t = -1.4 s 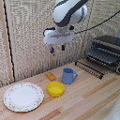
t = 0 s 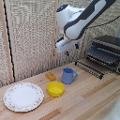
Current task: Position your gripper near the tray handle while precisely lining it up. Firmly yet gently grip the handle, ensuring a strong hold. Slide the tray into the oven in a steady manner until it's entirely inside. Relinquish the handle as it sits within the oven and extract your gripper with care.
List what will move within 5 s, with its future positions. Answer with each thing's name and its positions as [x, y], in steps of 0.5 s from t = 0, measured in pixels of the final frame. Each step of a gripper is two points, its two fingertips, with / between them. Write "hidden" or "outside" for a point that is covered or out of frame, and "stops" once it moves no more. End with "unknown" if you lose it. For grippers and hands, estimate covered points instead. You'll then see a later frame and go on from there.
gray ridged oven tray: [104, 55] [104, 55] [104, 55] [104, 55] [104, 55] [104, 55] [104, 55] [104, 55] [104, 54] [107, 53] [111, 51]
gripper: [77, 48]/[69, 54] [82, 47]/[74, 54] [88, 48]/[81, 56] [93, 49]/[87, 57] [96, 51]/[91, 59] [98, 52]/[93, 60] [97, 55]/[94, 60] [97, 59]/[97, 60] [97, 59]/[97, 59] [99, 56]/[98, 57] [102, 56]/[102, 56]

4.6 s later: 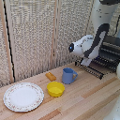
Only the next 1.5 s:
gray ridged oven tray: [107, 53] [112, 51] [114, 50] [114, 50]
gripper: [99, 56]/[98, 57] [104, 55]/[103, 56] [107, 55]/[106, 55] [105, 52]/[103, 55]

